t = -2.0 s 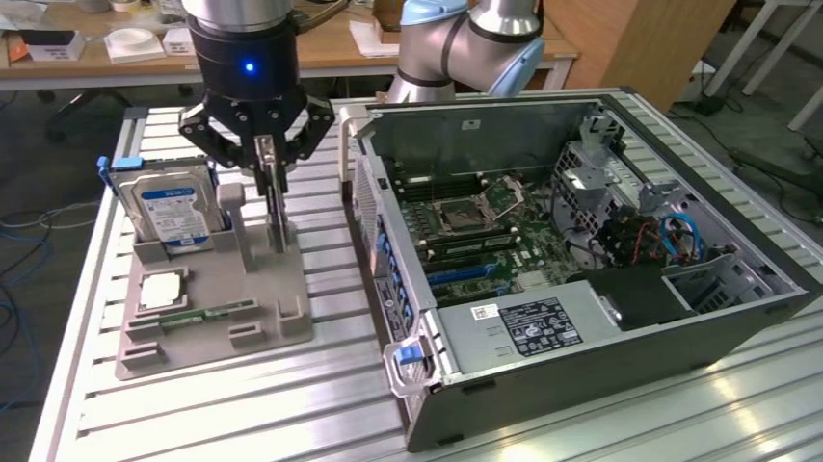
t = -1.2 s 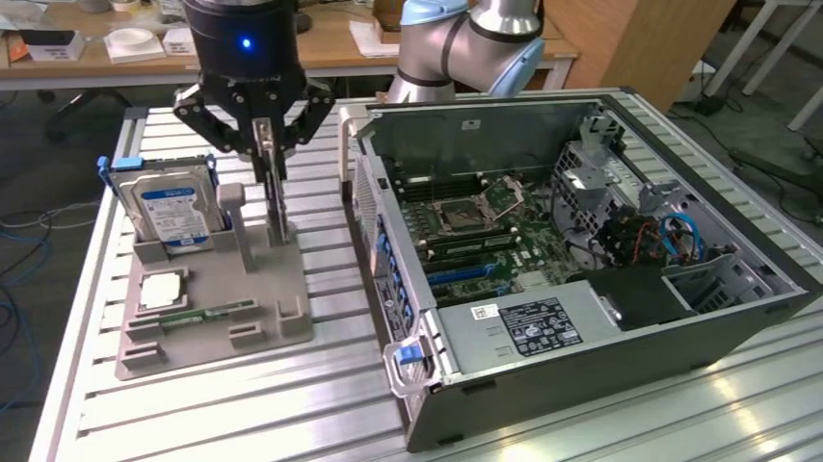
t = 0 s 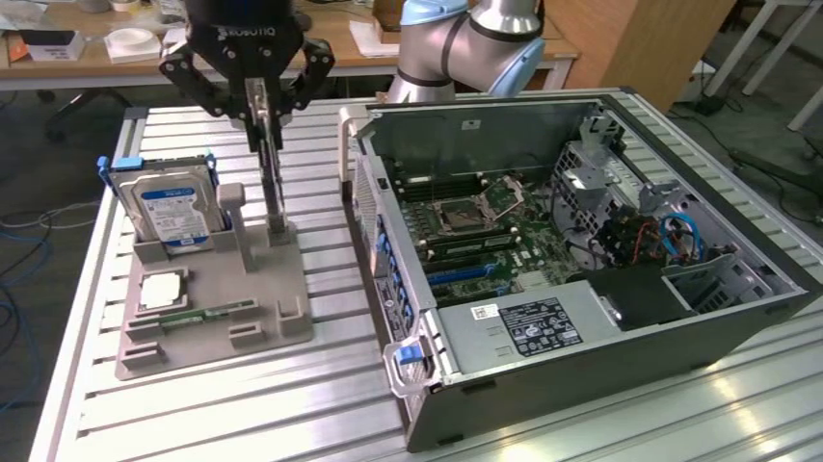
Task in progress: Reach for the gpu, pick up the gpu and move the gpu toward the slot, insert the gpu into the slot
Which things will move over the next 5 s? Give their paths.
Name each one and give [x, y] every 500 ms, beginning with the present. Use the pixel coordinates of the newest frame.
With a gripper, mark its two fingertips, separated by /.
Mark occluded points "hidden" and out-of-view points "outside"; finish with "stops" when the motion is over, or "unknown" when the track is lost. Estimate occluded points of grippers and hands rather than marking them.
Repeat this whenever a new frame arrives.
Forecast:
graphics card: [267, 155] [264, 138] [262, 123] [267, 120] [277, 118] [291, 117] [298, 116] [306, 115] [314, 114] [321, 113] [329, 112]
gripper: [275, 147]/[257, 149] [273, 132]/[255, 134] [272, 120]/[253, 122] [276, 117]/[257, 118] [288, 116]/[269, 117] [298, 115]/[279, 116] [305, 114]/[287, 115] [312, 113]/[294, 114] [319, 112]/[301, 113] [327, 111]/[309, 112] [333, 109]/[316, 111]

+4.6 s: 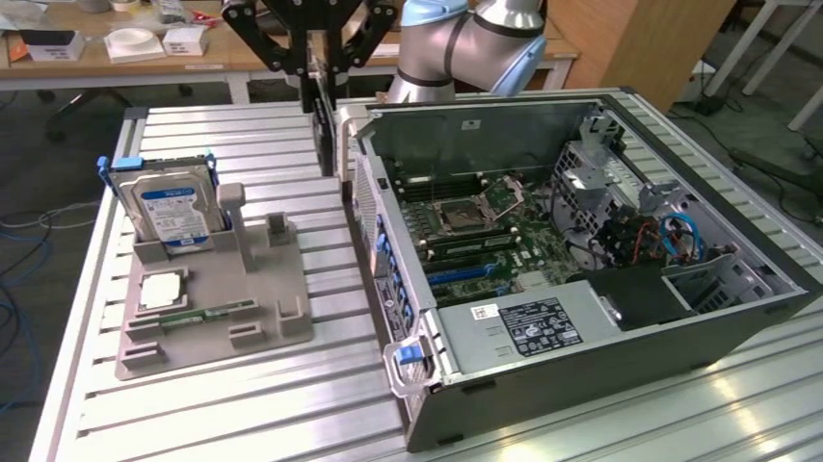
graphics card: [323, 113] [330, 112] [337, 111] [346, 110] [358, 109] [372, 108] [385, 108] [393, 107] [401, 107] [409, 107] [417, 106]
gripper: [328, 110]/[310, 112] [335, 109]/[317, 111] [342, 108]/[324, 109] [349, 107]/[332, 109] [361, 106]/[344, 107] [375, 105]/[358, 106] [387, 104]/[370, 105] [395, 104]/[378, 105] [402, 104]/[386, 105] [410, 103]/[394, 104] [419, 103]/[403, 104]

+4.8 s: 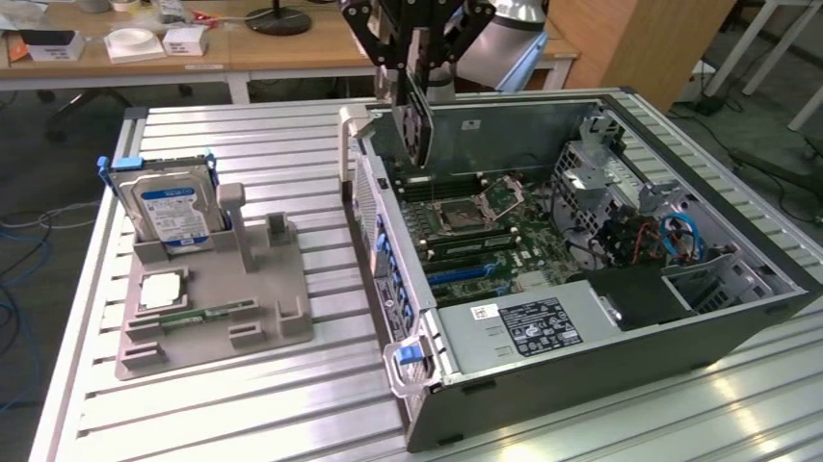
graphics card: [414, 107] [422, 106] [431, 106] [439, 106] [447, 105] [456, 105] [464, 105] [470, 104] [476, 104] [483, 103] [490, 103]
gripper: [415, 103]/[399, 104] [424, 103]/[408, 104] [432, 102]/[416, 103] [440, 102]/[424, 103] [447, 102]/[431, 103] [454, 102]/[439, 102] [461, 101]/[446, 102] [468, 101]/[453, 102] [475, 101]/[460, 102] [483, 101]/[468, 101] [492, 100]/[477, 101]

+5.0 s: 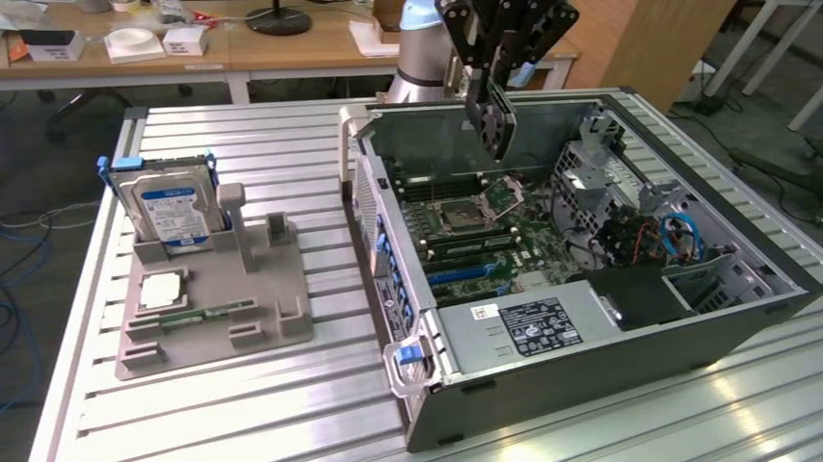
graphics card: [490, 103] [497, 102] [504, 102] [512, 101] [514, 101] [514, 101] [514, 101] [514, 101] stops
gripper: [492, 100]/[477, 101] [500, 100]/[486, 100] [508, 100]/[494, 100] [517, 100]/[503, 100] stops

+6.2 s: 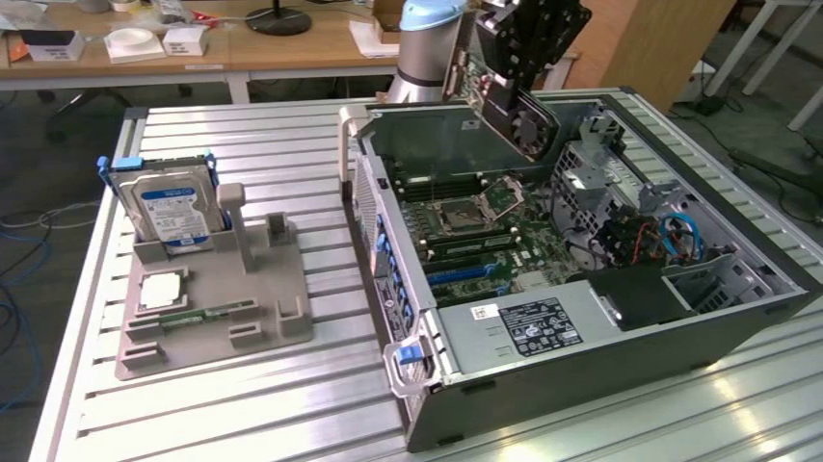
graphics card: [503, 103] [500, 104] [498, 105] [496, 107] [494, 109] [493, 111] [492, 113] [491, 115] [491, 118] [492, 122] [492, 126]
gripper: [512, 104]/[501, 107] [511, 104]/[501, 109] [510, 105]/[500, 110] [508, 106]/[500, 111] [507, 107]/[500, 113] [505, 108]/[500, 114] [504, 109]/[500, 116] [503, 112]/[500, 119] [502, 115]/[499, 123] [502, 119]/[500, 127] [506, 120]/[504, 128]

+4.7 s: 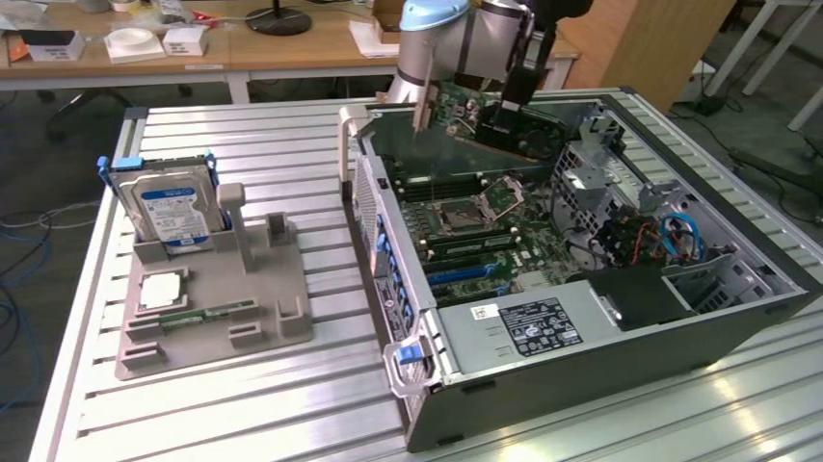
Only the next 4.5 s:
graphics card: [492, 123] [493, 127] [494, 130] [493, 134] [492, 137] [490, 141] [488, 145] [486, 149] [485, 152] [484, 157]
gripper: [503, 119]/[502, 127] [506, 121]/[504, 129] [505, 124]/[504, 133] [504, 128]/[504, 136] [503, 131]/[504, 140] [502, 135]/[503, 144] [500, 138]/[503, 147] [499, 142]/[502, 151] [498, 146]/[501, 155] [497, 149]/[501, 158]

